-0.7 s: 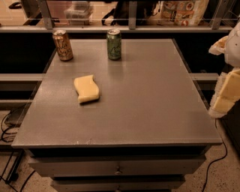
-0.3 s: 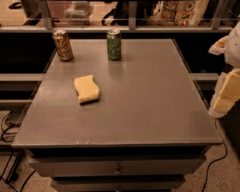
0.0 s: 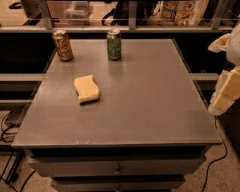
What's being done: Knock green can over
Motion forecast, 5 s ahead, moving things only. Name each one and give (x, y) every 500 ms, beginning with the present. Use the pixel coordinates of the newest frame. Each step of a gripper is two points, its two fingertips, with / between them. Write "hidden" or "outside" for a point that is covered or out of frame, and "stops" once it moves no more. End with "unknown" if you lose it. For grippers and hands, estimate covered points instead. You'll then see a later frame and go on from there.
robot gripper: (213, 112)/(209, 48) (204, 99)/(207, 40) (190, 83)/(200, 30) (183, 81)/(193, 32) (169, 76)/(182, 32) (152, 70)/(168, 32) (136, 63)/(154, 32) (130, 62)/(149, 33) (125, 61)/(144, 34) (118, 59)/(137, 35) (110, 54)/(123, 36)

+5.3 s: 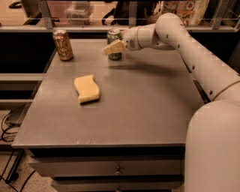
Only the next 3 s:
green can: (114, 45) (114, 44) (118, 42) (128, 41) (137, 44) (138, 55) (134, 64)
robot gripper: (104, 52)/(114, 37) (105, 46)/(108, 39) (109, 44)/(112, 37) (120, 45)/(122, 38) (130, 50)/(131, 42) (134, 63)/(133, 49) (133, 73)/(129, 47)

